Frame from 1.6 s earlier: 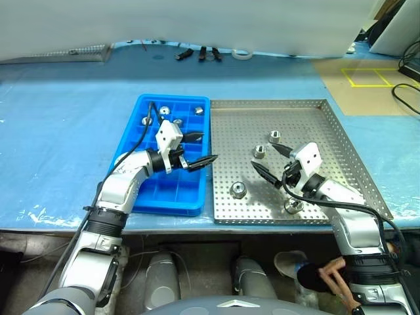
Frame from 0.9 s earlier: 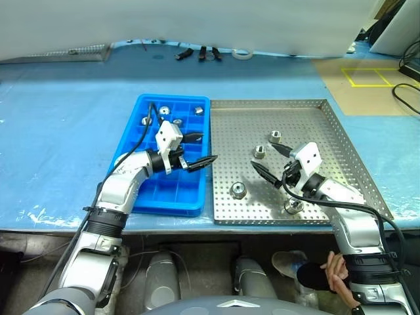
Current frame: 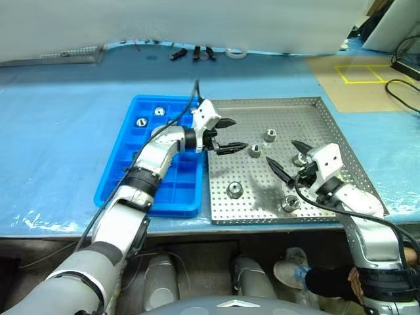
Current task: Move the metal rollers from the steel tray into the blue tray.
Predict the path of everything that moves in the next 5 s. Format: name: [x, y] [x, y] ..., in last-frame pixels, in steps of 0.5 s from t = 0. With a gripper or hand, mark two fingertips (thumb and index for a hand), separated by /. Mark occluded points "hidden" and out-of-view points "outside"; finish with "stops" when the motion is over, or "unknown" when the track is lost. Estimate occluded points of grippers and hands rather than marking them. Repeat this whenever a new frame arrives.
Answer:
metal roller: [255, 151] [251, 149] [247, 148] [248, 150] [247, 149] [232, 136] [182, 141] [154, 152] [147, 140] [154, 138] [151, 146]
metal roller: [235, 190] [231, 190] [228, 190] [229, 190] [227, 190] [230, 191] [243, 194] [254, 196] [256, 196] [251, 194] [249, 194]
metal roller: [291, 203] [286, 201] [283, 200] [283, 200] [282, 198] [284, 201] [297, 212] [306, 220] [307, 221] [303, 217] [303, 216]
metal roller: [300, 159] [296, 157] [292, 154] [292, 154] [289, 153] [289, 153] hidden hidden hidden hidden hidden
left gripper: [236, 122]/[248, 144] [244, 131]/[254, 150] [250, 139]/[258, 155] [250, 143]/[257, 157] [249, 144]/[254, 155] [233, 131]/[241, 142] [183, 135]/[192, 145] [153, 147]/[165, 155] [144, 136]/[158, 141] [150, 136]/[163, 140] [149, 135]/[166, 138]
right gripper: [291, 141]/[266, 157] [306, 152]/[276, 165] [318, 161]/[285, 172] [321, 163]/[287, 173] [318, 159]/[284, 169] [294, 138]/[264, 153] [243, 121]/[223, 144] [215, 121]/[202, 147] [215, 121]/[202, 146] [222, 122]/[207, 146] [223, 121]/[208, 145]
hand on the left: outside outside [1, 257]/[21, 255] [1, 257]/[40, 249] [1, 259]/[25, 259] outside outside outside outside outside outside
hand on the right: [354, 281]/[350, 273] [350, 284]/[343, 264] [345, 282]/[335, 254] [336, 264]/[327, 242] [333, 255]/[324, 239] [333, 260]/[326, 237] [332, 275]/[327, 256] [327, 286]/[322, 274] outside [324, 281]/[318, 269] [331, 299]/[327, 289]

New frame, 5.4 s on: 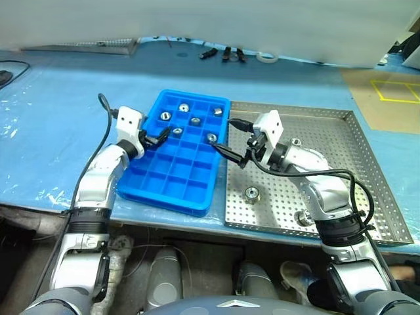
metal roller: hidden hidden [128, 152] [126, 154] [119, 157] [119, 158] [122, 156] hidden hidden [161, 141] [162, 141]
metal roller: [252, 195] [249, 194] [238, 192] [233, 191] [227, 190] [226, 188] [222, 173] [202, 156] [159, 156] [127, 172] [134, 175]
metal roller: [305, 218] [305, 215] [293, 208] [287, 205] [281, 201] [281, 201] [285, 204] [292, 209] [308, 222] [316, 227] [317, 227]
metal roller: hidden [320, 192] [305, 184] [298, 180] [292, 177] [292, 177] [294, 180] hidden [322, 196] hidden hidden
metal roller: hidden hidden [301, 161] [299, 160] [291, 157] [291, 157] [295, 159] hidden hidden hidden hidden
left gripper: [148, 119]/[170, 128] [214, 115]/[229, 134] [236, 159]/[233, 184] [245, 180]/[234, 206] [244, 186]/[234, 211] [238, 183]/[232, 201] [233, 169]/[230, 184] [212, 151]/[214, 164] [163, 147]/[173, 156] [130, 162]/[142, 171] [134, 160]/[148, 170]
right gripper: [227, 120]/[211, 144] [271, 114]/[247, 133] [294, 126]/[265, 143] [297, 147]/[268, 163] [280, 179]/[257, 199] [278, 182]/[256, 203] [269, 165]/[249, 189] [249, 144]/[232, 171] [217, 131]/[210, 162] [209, 137]/[205, 170] [210, 143]/[207, 176]
hand on the right: outside [346, 301]/[337, 289] [347, 285]/[340, 293] [344, 279]/[338, 297] [334, 282]/[329, 297] [334, 280]/[330, 296] [336, 285]/[331, 300] [341, 294]/[334, 305] [350, 311]/[339, 308] outside outside

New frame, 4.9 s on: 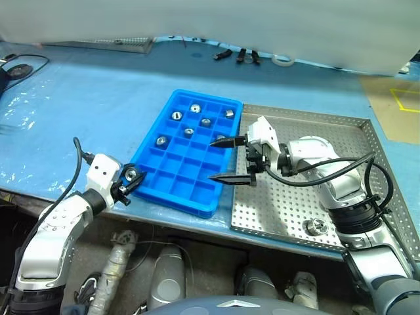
metal roller: [161, 141] [162, 141] hidden [132, 150] [127, 153] [123, 156] [119, 158] [118, 159] [118, 159] [114, 161] [111, 163]
metal roller: [132, 175] [141, 178] [143, 179] [127, 188] [116, 196] [112, 200] [108, 204] [107, 205] [108, 206] [104, 209] [102, 211]
metal roller: [317, 227] [317, 227] [314, 222] [298, 211] [286, 205] [282, 203] [281, 203] [281, 203] [281, 203] [280, 201] [278, 199]
metal roller: hidden hidden [325, 199] hidden [297, 179] [295, 178] [293, 177] [293, 177] [293, 177] [290, 176] [287, 173]
metal roller: hidden hidden hidden [303, 162] [298, 160] [294, 158] [292, 156] [292, 156] [292, 156] [289, 155] [286, 153]
left gripper: [135, 164]/[146, 173] [133, 146]/[153, 159] [169, 127]/[188, 144] [231, 131]/[243, 153] [268, 160]/[268, 188] [276, 178]/[270, 206] [274, 173]/[272, 200] [261, 140]/[269, 159] [259, 126]/[268, 140] [275, 157]/[279, 183] [281, 175]/[277, 204]
right gripper: [209, 144]/[207, 177] [210, 141]/[206, 174] [216, 136]/[210, 168] [255, 138]/[237, 165] [285, 147]/[258, 168] [297, 155]/[267, 174] [303, 157]/[271, 175] [303, 156]/[270, 173] [305, 161]/[272, 177] [310, 169]/[276, 184] [315, 171]/[281, 186]
hand on the left: outside outside outside outside outside [5, 306]/[18, 297] outside [12, 259]/[81, 216] [9, 274]/[53, 262] outside outside
hand on the right: outside outside [354, 313]/[344, 310] [346, 302]/[338, 310] [342, 308]/[334, 302] [343, 312]/[331, 300] [351, 286]/[339, 289] [359, 269]/[346, 282] [363, 274]/[352, 282] outside [338, 260]/[332, 249]

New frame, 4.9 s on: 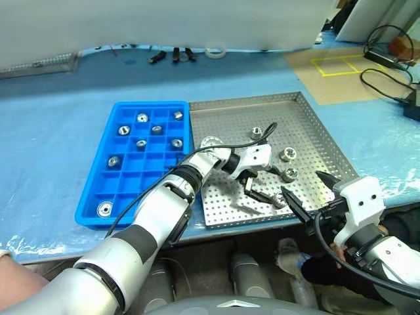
metal roller: [114, 161] [99, 169] [96, 172] [93, 175] [92, 177] [113, 165] hidden hidden hidden [158, 142] hidden
metal roller: [104, 209] [93, 219] [91, 223] [89, 227] [89, 228] hidden [143, 189] [146, 184] hidden hidden hidden
metal roller: [280, 200] [270, 194] [267, 192] [265, 189] [264, 181] [248, 163] [207, 127] [179, 142] [172, 154] [168, 165] [167, 164]
metal roller: [289, 175] [278, 169] hidden hidden [276, 178] hidden [334, 197] [335, 199] hidden hidden hidden
metal roller: [288, 154] [276, 148] [271, 146] [267, 144] hidden [302, 158] hidden hidden hidden hidden hidden
left gripper: [282, 175]/[278, 203] [277, 178]/[272, 207] [274, 180]/[270, 204] [271, 182]/[269, 201] [271, 176]/[269, 192] [254, 158]/[253, 174] [208, 120]/[216, 135] [177, 136]/[189, 146] [171, 147]/[185, 155] [164, 148]/[185, 163] [198, 126]/[215, 145]
right gripper: [315, 171]/[281, 186] [316, 172]/[282, 186] [315, 172]/[280, 186] [314, 173]/[278, 186] [302, 164]/[270, 182] [278, 144]/[253, 169] [245, 131]/[232, 162] [227, 140]/[220, 173] [223, 143]/[219, 175] [220, 144]/[216, 176] [253, 132]/[238, 157]
hand on the right: [340, 264]/[333, 245] [331, 245]/[327, 262] [329, 246]/[326, 262] [328, 248]/[326, 263] outside [383, 306]/[367, 310] outside [369, 312]/[357, 311] [347, 298]/[338, 291] [330, 281]/[324, 272] [340, 283]/[327, 283]

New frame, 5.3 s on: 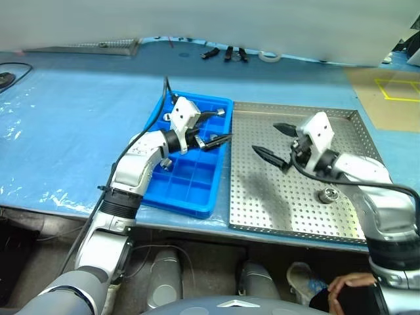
metal roller: [166, 163] hidden hidden hidden hidden hidden [156, 166] stops
metal roller: [329, 195] [314, 186] [316, 185] [313, 179] [269, 162] [268, 160] [270, 160] [270, 160] [270, 160] [254, 146] [229, 134]
left gripper: [218, 113]/[233, 135] [248, 131]/[256, 157] [246, 131]/[255, 157] [241, 132]/[250, 157] [236, 132]/[245, 157] [232, 131]/[242, 156] [229, 131]/[240, 156] [227, 131]/[238, 155] [227, 131]/[238, 155] [205, 127]/[217, 151] [176, 125]/[190, 147]
right gripper: [273, 125]/[252, 146] [309, 164]/[284, 176] [320, 170]/[296, 178] [318, 174]/[300, 184] [316, 179]/[303, 182] [299, 164]/[282, 171] [277, 145]/[256, 154] [277, 147]/[256, 157] [278, 153]/[261, 163] [260, 141]/[245, 151] [232, 129]/[220, 140]
hand on the right: [346, 283]/[329, 289] [346, 289]/[333, 297] [337, 267]/[323, 271] [303, 177]/[289, 164] [297, 142]/[283, 133] [338, 274]/[329, 283] outside outside outside outside outside

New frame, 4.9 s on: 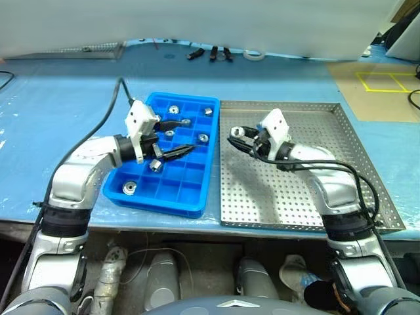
metal roller: [129, 188] [144, 179] [148, 177] [145, 177] [140, 179] hidden hidden hidden hidden [142, 178] [150, 174]
metal roller: [156, 166] [171, 160] [174, 159] [171, 159] [165, 160] [159, 163] [154, 165] [154, 165] [157, 164] [168, 160] [175, 157]
metal roller: [237, 133] [198, 138] [194, 144] [195, 148] [193, 151] hidden hidden hidden hidden [193, 150] [200, 149]
metal roller: hidden [337, 177] [339, 179] hidden hidden hidden [315, 162] [308, 160] [269, 145] [221, 140] [213, 157]
left gripper: [183, 123]/[196, 146] [146, 134]/[167, 152] [147, 137]/[170, 156] [169, 130]/[190, 149] [191, 126]/[207, 147] [204, 127]/[218, 149] [217, 128]/[230, 151] [215, 129]/[228, 152] [193, 129]/[207, 151] [161, 134]/[177, 156] [156, 145]/[174, 167]
right gripper: [240, 127]/[227, 138] [200, 133]/[192, 147] [194, 134]/[187, 149] [221, 114]/[206, 133] [256, 112]/[238, 129] [284, 130]/[269, 142] [311, 149]/[299, 155] [306, 151]/[293, 156] [266, 139]/[253, 145] [215, 133]/[206, 145] [206, 150]/[200, 164]

